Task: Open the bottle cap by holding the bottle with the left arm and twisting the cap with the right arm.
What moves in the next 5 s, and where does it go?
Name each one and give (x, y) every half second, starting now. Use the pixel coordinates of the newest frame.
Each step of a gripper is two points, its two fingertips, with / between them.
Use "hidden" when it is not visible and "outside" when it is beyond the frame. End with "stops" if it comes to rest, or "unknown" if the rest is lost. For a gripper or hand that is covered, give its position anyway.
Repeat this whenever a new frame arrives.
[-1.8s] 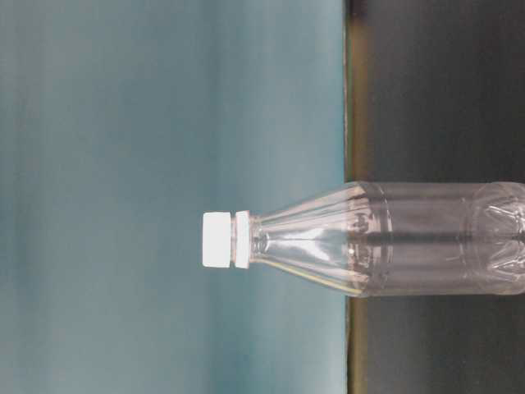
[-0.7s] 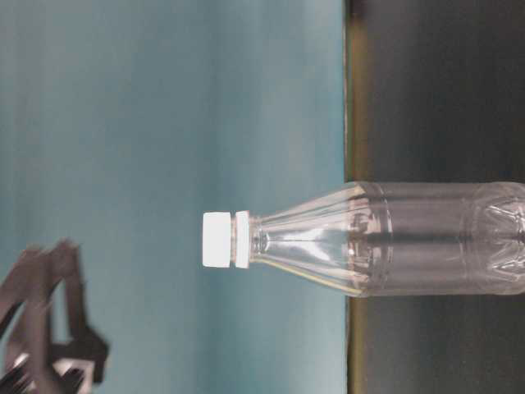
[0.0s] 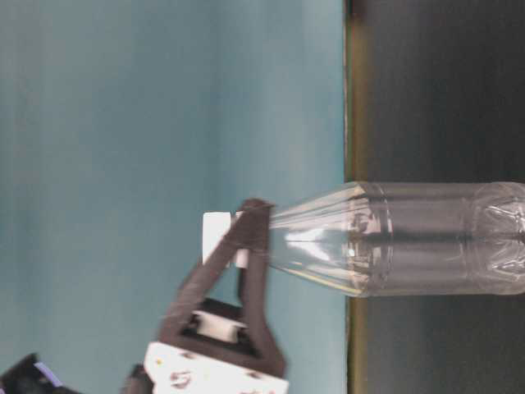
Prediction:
white bottle cap: (217, 240) (216, 226) (215, 236) (214, 250) (215, 251) (215, 247) (216, 245) stops
left gripper: outside outside outside outside outside (148, 83)/(96, 140) (169, 145)/(124, 217) (204, 201)/(169, 286) (224, 213)/(200, 277) (226, 224)/(211, 255) (224, 238)/(213, 241)
right gripper: (258, 201)/(250, 218) (358, 180)/(327, 209) (442, 181)/(387, 211) (499, 199)/(426, 224) (519, 207)/(443, 229) (522, 207)/(447, 228) stops

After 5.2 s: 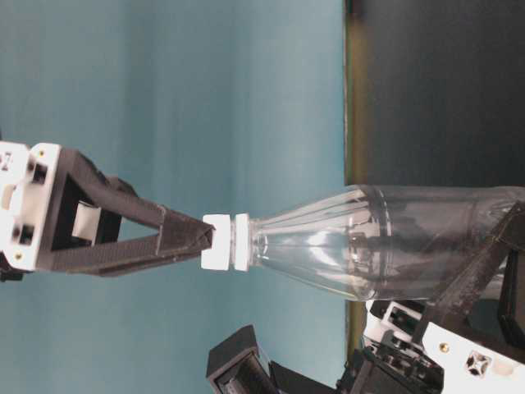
left gripper: (223, 245)/(213, 236) (219, 250)/(219, 226) (215, 256)/(226, 217) (199, 239)/(199, 206) (124, 221)/(148, 216) (179, 207)/(151, 284) (217, 210)/(200, 283) (217, 217)/(212, 268) (217, 225)/(225, 253) (213, 252)/(226, 233) (213, 257)/(227, 233)

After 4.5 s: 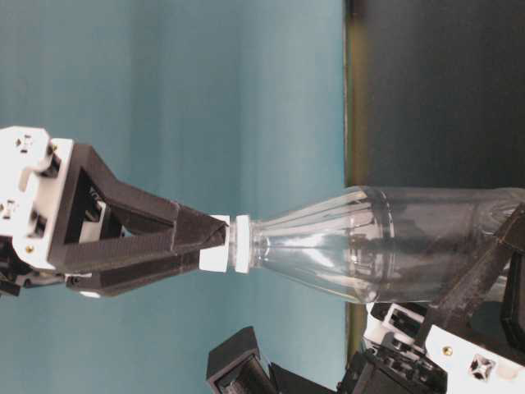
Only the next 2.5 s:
left gripper: (213, 253)/(226, 232) (213, 257)/(228, 233) (213, 262)/(229, 235) (214, 232)/(228, 205) (214, 194)/(227, 167) (215, 156)/(226, 129)
right gripper: (523, 206)/(452, 227) (523, 212)/(455, 230) (523, 217)/(457, 233) (523, 216)/(456, 232) (523, 214)/(454, 229) (523, 211)/(452, 226)

